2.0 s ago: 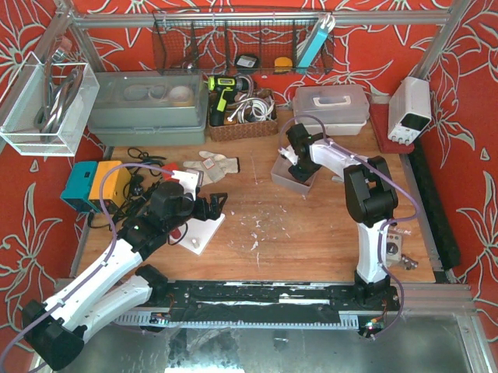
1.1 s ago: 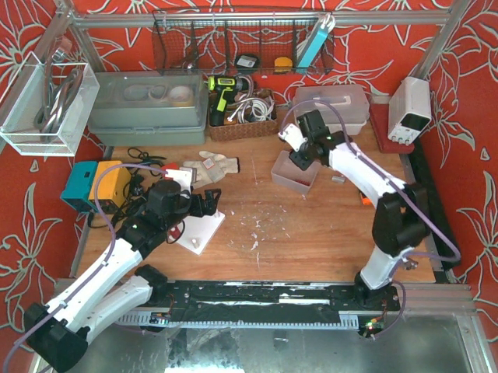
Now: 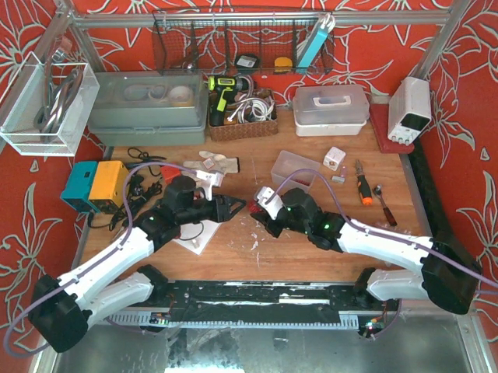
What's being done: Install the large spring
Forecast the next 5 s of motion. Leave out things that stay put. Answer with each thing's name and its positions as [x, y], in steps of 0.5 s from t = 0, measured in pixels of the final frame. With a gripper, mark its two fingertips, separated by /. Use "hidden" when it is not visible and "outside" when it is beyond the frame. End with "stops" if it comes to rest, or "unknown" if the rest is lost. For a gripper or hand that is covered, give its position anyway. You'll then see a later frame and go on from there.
large red spring: [254, 207] [244, 209] [244, 211] [244, 212] [219, 212] [195, 220] hidden [193, 236] [193, 236] [194, 240] [200, 238]
robot's left gripper: [236, 201]/[245, 204] [243, 206]/[252, 208] [245, 210]/[252, 211] [242, 209]/[248, 210] [210, 207]/[218, 206] [185, 217]/[193, 213] [183, 228]/[191, 223] [186, 232]/[194, 228] [187, 232]/[195, 228] [186, 237]/[195, 233] [191, 235]/[203, 230]
robot's right gripper: [251, 215]/[256, 207] [245, 216]/[249, 207] [244, 217]/[249, 209] [243, 218]/[249, 207] [244, 213]/[264, 189] [249, 208]/[271, 186] stops

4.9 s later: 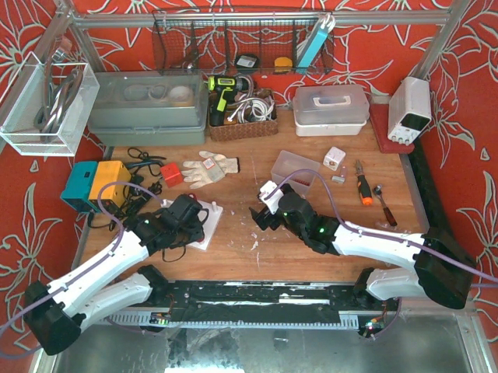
large red spring: hidden [303, 181] [303, 181] [303, 181] [303, 181] [304, 181] hidden [307, 182] hidden hidden [272, 168]
robot's left gripper: [191, 233]/[202, 229] [185, 228]/[205, 221] [205, 188]/[231, 193] [212, 194]/[237, 204] [212, 197]/[237, 209] [212, 196]/[237, 208] [211, 195]/[236, 207] [211, 196]/[236, 207] [201, 191]/[228, 200] [198, 191]/[222, 198] [216, 197]/[230, 200]
robot's right gripper: [250, 208]/[272, 187] [254, 205]/[277, 185] [287, 161]/[310, 149] [302, 175]/[309, 169] [302, 181]/[308, 175] [300, 185]/[306, 178] [302, 189]/[307, 182] [304, 185]/[308, 180] [303, 179]/[307, 173] [296, 160]/[302, 154] [274, 175]/[280, 166]

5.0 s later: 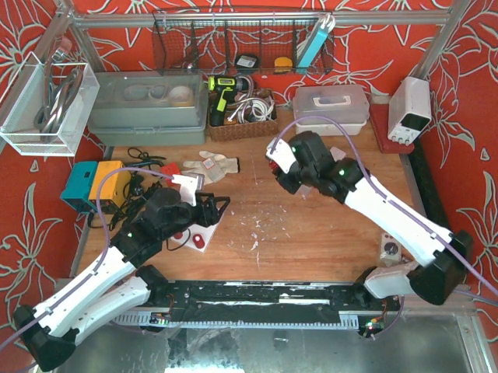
large red spring: [274, 165] [258, 200] [244, 206] [241, 207] [240, 207] [240, 208] [240, 208] [233, 205] [219, 192] hidden hidden
robot's left gripper: [214, 195]/[229, 199] [228, 199]/[238, 201] [236, 201]/[248, 204] [238, 203]/[248, 207] [237, 202]/[249, 205] [238, 204]/[249, 207] [243, 208]/[250, 210] [236, 204]/[243, 206] [211, 190]/[220, 191] [208, 197]/[216, 198] [208, 199]/[217, 200]
robot's right gripper: [275, 172]/[281, 164] [255, 206]/[261, 197] [241, 217]/[245, 207] [242, 214]/[246, 205] [241, 214]/[246, 205] [242, 214]/[246, 205] [242, 215]/[247, 206] [237, 218]/[248, 199] [255, 197]/[280, 176] [264, 189]/[291, 173] [264, 189]/[292, 173]

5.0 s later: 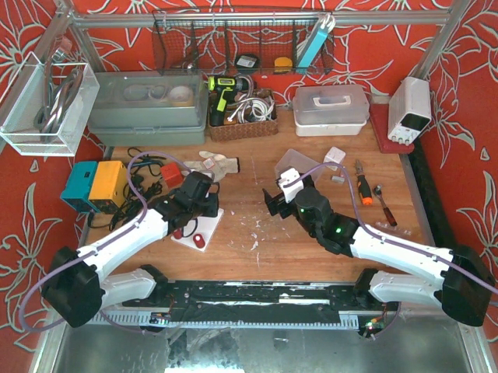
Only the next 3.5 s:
robot's left gripper: [208, 199]/[217, 200] [210, 202]/[218, 203] [209, 193]/[225, 195] [187, 162]/[218, 166] [158, 174]/[188, 175] [163, 178]/[192, 180] [162, 183]/[191, 184] [160, 181]/[189, 180]
robot's right gripper: [264, 189]/[292, 173] [264, 189]/[292, 173] [267, 187]/[295, 171] [322, 162]/[357, 158] [350, 177]/[382, 178] [349, 181]/[379, 183] [342, 179]/[371, 179] [342, 178]/[371, 178]

